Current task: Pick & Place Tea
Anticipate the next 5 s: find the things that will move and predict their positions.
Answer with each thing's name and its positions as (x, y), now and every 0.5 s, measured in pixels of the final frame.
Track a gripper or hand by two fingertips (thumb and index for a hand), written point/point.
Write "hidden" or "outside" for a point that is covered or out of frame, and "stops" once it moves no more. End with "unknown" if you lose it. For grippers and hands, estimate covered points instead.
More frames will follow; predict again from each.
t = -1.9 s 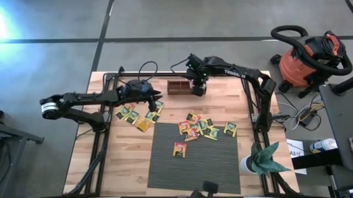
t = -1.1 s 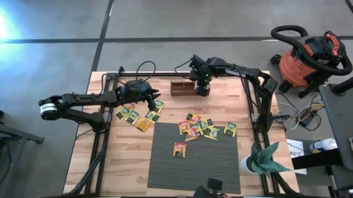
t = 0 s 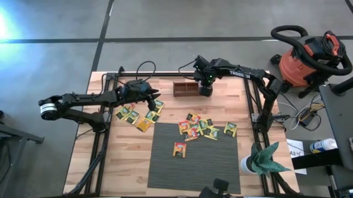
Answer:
robot's left gripper: (159, 91)/(161, 94) (158, 91)/(160, 94) (158, 91)/(160, 94) (157, 94)/(159, 97) (143, 108)/(145, 111) (144, 105)/(146, 108) (146, 108)/(147, 111) (146, 109)/(147, 112) (146, 109)/(147, 113) (146, 109)/(147, 112) (153, 114)/(153, 118)
robot's right gripper: (203, 85)/(203, 85) (207, 85)/(208, 83) (208, 83)/(209, 80) (204, 90)/(204, 87) (195, 113)/(195, 110) (204, 123)/(205, 121) (198, 140)/(200, 138) (203, 146)/(205, 144) (198, 152)/(200, 151) (194, 152)/(197, 151) (188, 154)/(192, 152)

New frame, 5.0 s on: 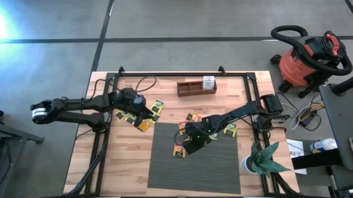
red-orange tea packet: (179, 150) (179, 150) (178, 149) (174, 144) (173, 144) (172, 144) (171, 140) (173, 117) (176, 97) (177, 95) (177, 94)
gray ribbed placemat: (195, 158) (195, 158) (192, 158) (187, 153) stops
yellow-green tea packet: (230, 129) (230, 129) (229, 130) (227, 129) (226, 128) (225, 126) stops
yellow-green tea packet: (212, 133) (212, 133) hidden hidden hidden hidden hidden hidden (206, 129) stops
red-orange tea packet: (190, 134) hidden (189, 134) (184, 130) (183, 130) (183, 129) (183, 129) hidden (182, 129) stops
red-orange tea packet: (184, 127) (184, 127) (183, 127) (181, 124) (180, 123) stops
robot's left gripper: (153, 114)/(153, 118) (162, 129)/(162, 132) (172, 142)/(171, 146) (171, 144)/(170, 147) (170, 144)/(170, 147) (171, 144)/(171, 148) (171, 143)/(171, 147) (163, 113)/(165, 116) (158, 102)/(158, 102) (165, 100)/(165, 101) (164, 101)/(165, 101)
robot's right gripper: (188, 154)/(192, 152) (184, 154)/(188, 153) (181, 159)/(185, 157) (176, 153)/(180, 152) (173, 147)/(178, 146) (174, 145)/(177, 144) (175, 142)/(175, 142) (179, 116)/(179, 116) (179, 101)/(179, 101) (179, 99)/(179, 99) (181, 96)/(181, 96)

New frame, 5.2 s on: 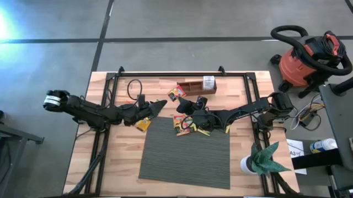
red-orange tea packet: (176, 93) (176, 93) (176, 93) (175, 93) (173, 102) (170, 112) (170, 112) (169, 113) (168, 115) stops
robot's left gripper: (166, 100)/(167, 100) (173, 99)/(174, 99) (174, 98)/(174, 98) (172, 97)/(172, 97) (163, 109)/(163, 109) (169, 111)/(169, 111) (168, 111)/(168, 111) (167, 112)/(167, 112) (166, 113)/(166, 113) stops
robot's right gripper: (180, 97)/(180, 97) (179, 98)/(179, 98) (179, 98)/(179, 98) (178, 100)/(179, 99) (176, 117)/(177, 114) (172, 116)/(173, 112) stops

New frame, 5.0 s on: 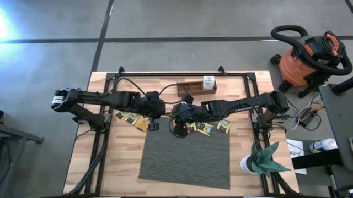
red-orange tea packet: (167, 115) (168, 115) (169, 115) (169, 115) (170, 113) (171, 108) (172, 104) (172, 104) (172, 105) stops
robot's left gripper: (165, 114)/(165, 114) (167, 114)/(167, 114) (167, 114)/(167, 114) (166, 109)/(167, 111) (155, 102)/(156, 106) (158, 106)/(159, 109) (164, 107)/(165, 110) (166, 103)/(167, 106) (168, 104)/(169, 107) (172, 108)/(173, 110) (172, 109)/(172, 109)
robot's right gripper: (170, 116)/(172, 111) (170, 117)/(171, 113) (170, 116)/(170, 114) (170, 115)/(170, 115) (172, 109)/(172, 109) (172, 107)/(172, 107) (172, 102)/(172, 102) (172, 102)/(172, 102) (172, 102)/(172, 102) (173, 103)/(173, 103) (177, 112)/(179, 109)

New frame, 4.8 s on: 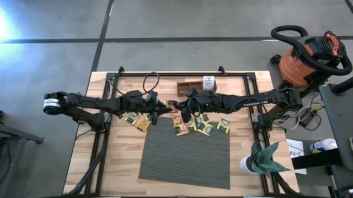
red-orange tea packet: (172, 107) (176, 108) (179, 110) (182, 109) (184, 107) (184, 100) (188, 92) (193, 86) stops
hand on the right: outside outside outside outside outside outside outside (223, 197)/(224, 195) (221, 195)/(221, 190) (218, 191)/(218, 185) (218, 189)/(218, 180)
robot's left gripper: (172, 108)/(172, 109) (170, 110)/(170, 110) (178, 112)/(178, 112) (183, 108)/(183, 109) (183, 108)/(183, 109) (182, 104)/(183, 108) (172, 101)/(174, 105) (166, 88)/(168, 90) (164, 84)/(166, 85) stops
robot's right gripper: (175, 107)/(176, 105) (184, 119)/(186, 115) (185, 110)/(187, 105) (185, 107)/(187, 102) (186, 106)/(186, 105) (187, 101)/(187, 101) (191, 91)/(191, 91) (199, 85)/(199, 85) (198, 84)/(198, 84) (195, 82)/(195, 82) (196, 81)/(196, 78)

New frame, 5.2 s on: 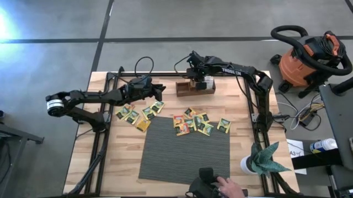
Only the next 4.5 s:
hand on the right: (219, 188)/(218, 178) (214, 194)/(213, 188) outside outside outside outside outside outside outside outside
robot's left gripper: (163, 85)/(166, 87) (164, 90)/(167, 92) (153, 103)/(156, 106) (150, 106)/(152, 109) (149, 115)/(150, 119) (161, 121)/(162, 124) (172, 120)/(173, 123) (171, 125)/(172, 127) (173, 126)/(174, 129) (173, 128)/(175, 130)
robot's right gripper: (196, 78)/(196, 74) (189, 80)/(190, 76) (185, 99)/(184, 96) (187, 111)/(188, 108) (185, 132)/(186, 129) (186, 136)/(187, 133) (187, 135)/(188, 132) stops

